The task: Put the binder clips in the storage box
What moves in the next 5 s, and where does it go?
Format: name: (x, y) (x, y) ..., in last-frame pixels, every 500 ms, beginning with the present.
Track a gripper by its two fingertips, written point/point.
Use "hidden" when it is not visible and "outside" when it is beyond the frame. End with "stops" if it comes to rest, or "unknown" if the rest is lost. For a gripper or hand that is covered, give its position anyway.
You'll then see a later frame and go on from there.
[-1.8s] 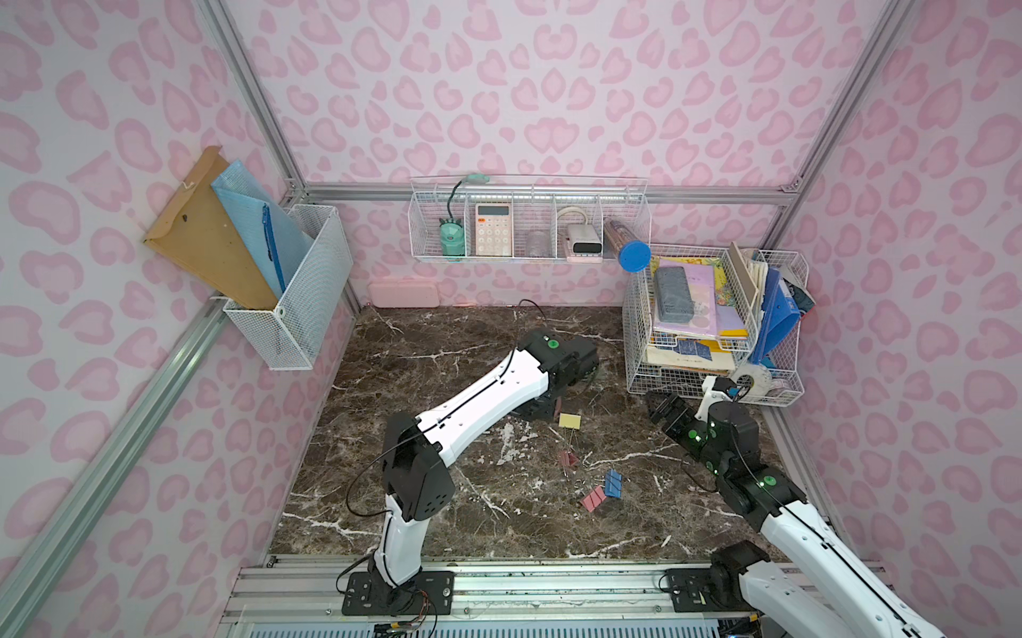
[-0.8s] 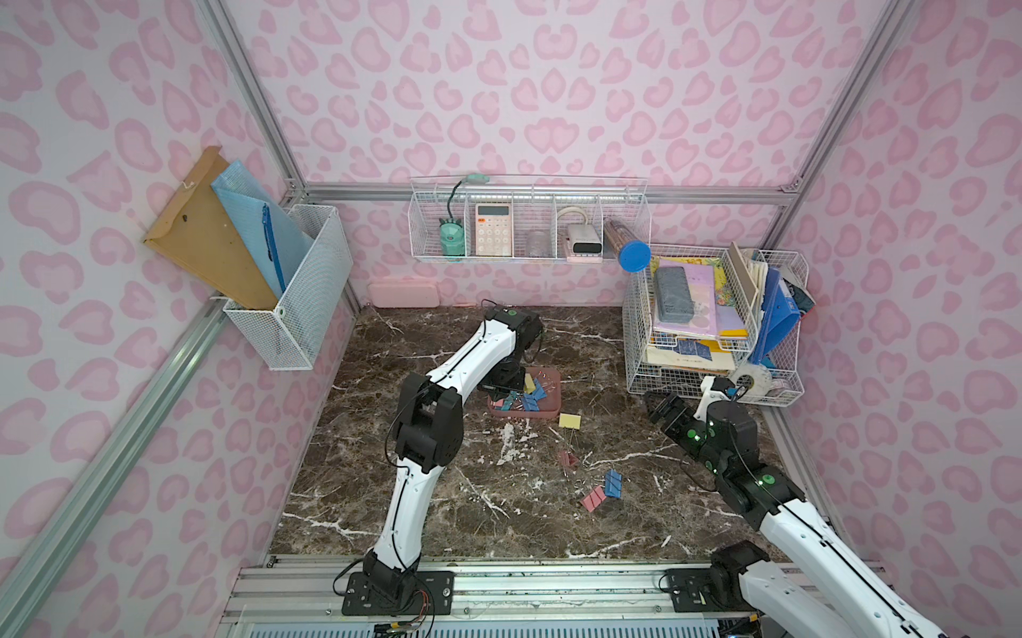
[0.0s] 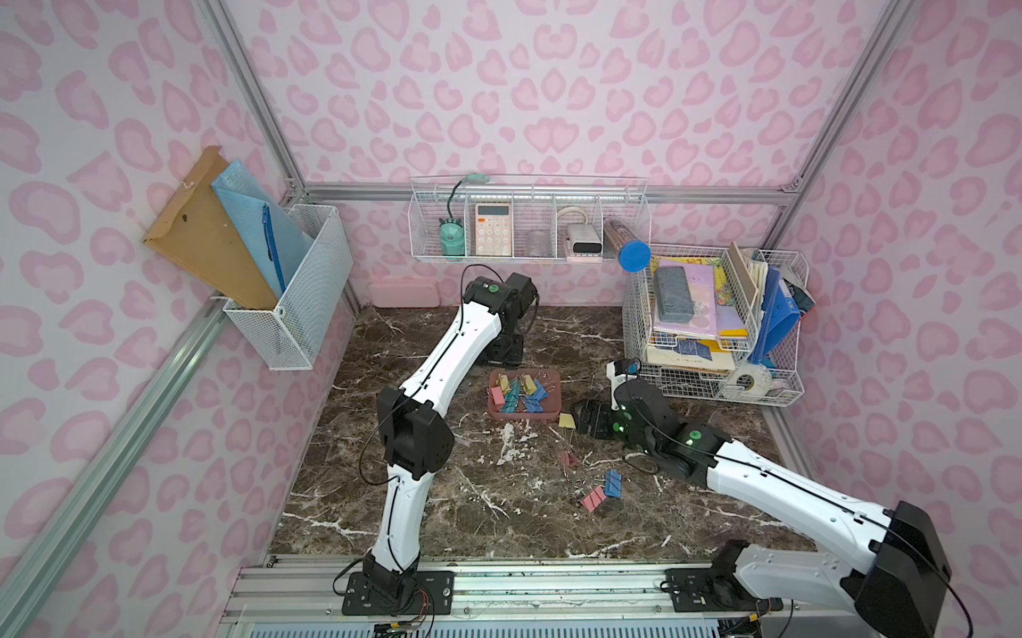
blue binder clip: (613, 483) (613, 483) (613, 483) (613, 483) hidden hidden (540, 394) (542, 399) stops
robot's left gripper: (487, 367)/(507, 369) (479, 385)/(500, 384) (481, 395)/(522, 389) (482, 397)/(524, 391) (479, 397)/(521, 391) (473, 397)/(514, 393) (474, 397)/(515, 393) (470, 397)/(512, 394) (469, 400)/(511, 398) stops
robot's right gripper: (571, 406)/(604, 409) (580, 442)/(603, 442) (599, 471)/(618, 470) (612, 472)/(615, 471) (614, 437)/(615, 437) (571, 377)/(572, 378) (554, 394)/(555, 395) (549, 396)/(556, 398) (559, 382)/(580, 388) (561, 431)/(580, 431) (570, 476)/(596, 474)

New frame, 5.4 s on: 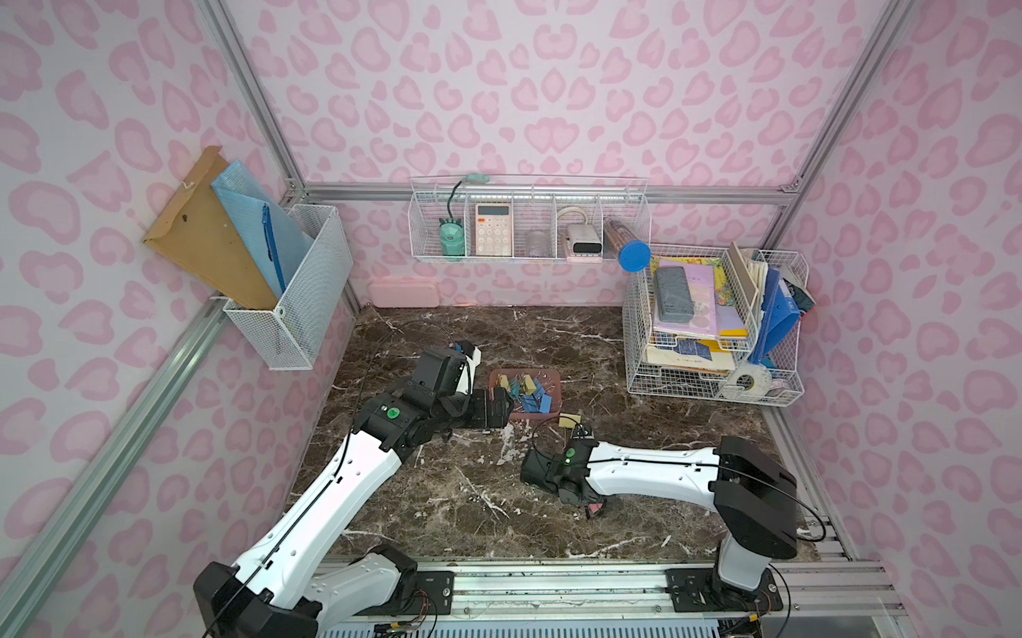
large pink binder clip: (592, 499) hidden (588, 407) (564, 388) (542, 381) (537, 385) stops
robot's left gripper: (472, 405)/(514, 405) (472, 405)/(514, 405) (481, 405)/(521, 405) (488, 405)/(526, 404) (488, 403)/(526, 403) (487, 401)/(525, 400) (490, 409)/(530, 409) (554, 459)/(584, 473) (550, 483)/(573, 498) (556, 477)/(573, 487) (566, 477)/(572, 480)
robot's right gripper: (587, 484)/(600, 484) (602, 480)/(604, 480) (609, 421)/(611, 421) (576, 378)/(577, 378) (553, 368)/(555, 368) (548, 373)/(549, 374) (543, 360)/(561, 365) (600, 375)/(619, 381) (616, 378)/(637, 386) stops

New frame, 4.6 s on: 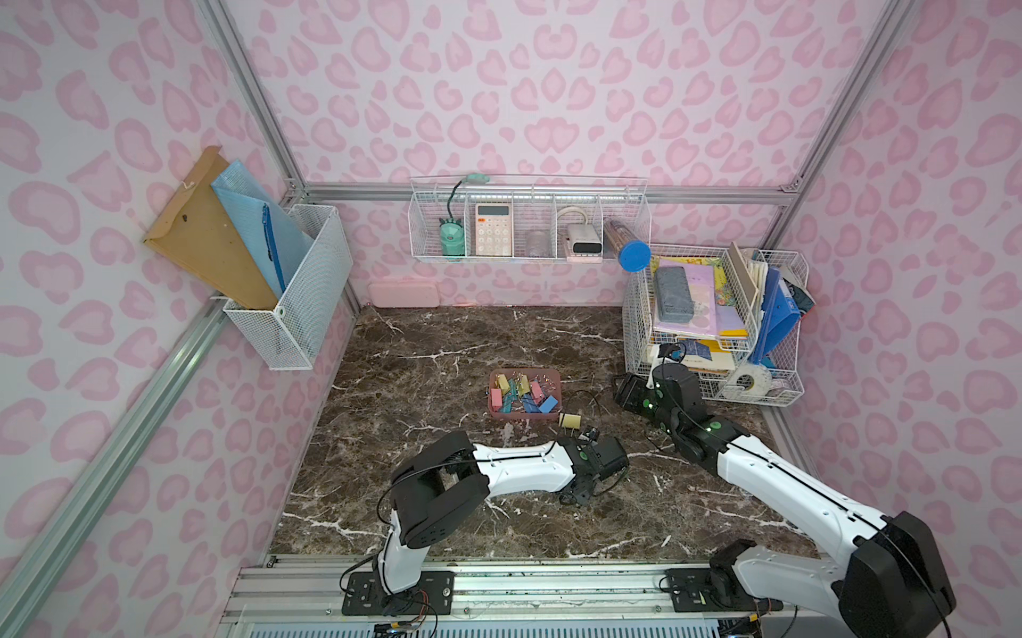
robot's left gripper: (557, 477)/(573, 486) (567, 476)/(570, 478) (552, 454)/(554, 454) (511, 412)/(513, 412) (509, 406)/(510, 406) (506, 406)/(516, 406) (501, 379)/(516, 380) (478, 402)/(495, 401) (471, 399)/(500, 396) stops
robot's right gripper: (612, 378)/(633, 386) (608, 380)/(630, 388) (610, 383)/(638, 394) (613, 379)/(642, 389) (612, 381)/(640, 392) (609, 383)/(638, 394) (591, 388)/(621, 396) (561, 424)/(584, 426) (553, 427)/(586, 428) (552, 423)/(590, 424) (560, 421)/(589, 423)

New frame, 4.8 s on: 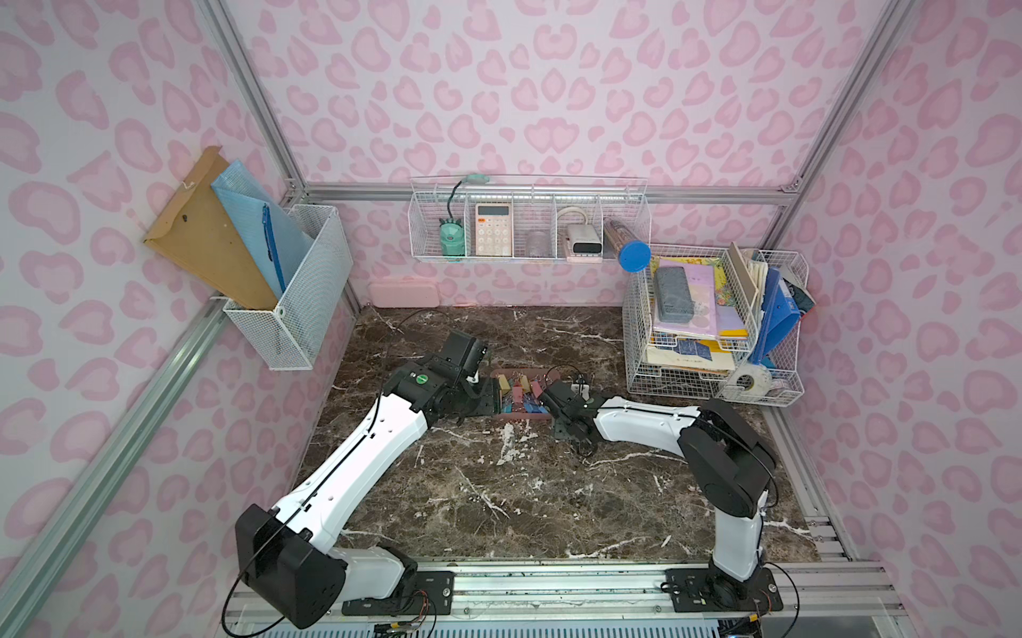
robot's left gripper: (470, 402)/(499, 399) (470, 403)/(499, 400) (472, 403)/(501, 400) (472, 401)/(504, 399) (465, 402)/(509, 399) (466, 402)/(509, 399) (466, 401)/(510, 397) (440, 398)/(485, 397) (385, 429)/(434, 423) (370, 421)/(416, 412) (367, 413)/(409, 401)
robot's right gripper: (562, 423)/(590, 425) (550, 420)/(588, 423) (565, 420)/(583, 422) (566, 389)/(586, 389) (534, 360)/(551, 357) (526, 377)/(542, 374) (523, 378)/(546, 373) (542, 352)/(572, 346) (667, 384)/(713, 389) (718, 409)/(763, 428) (700, 398)/(743, 412)

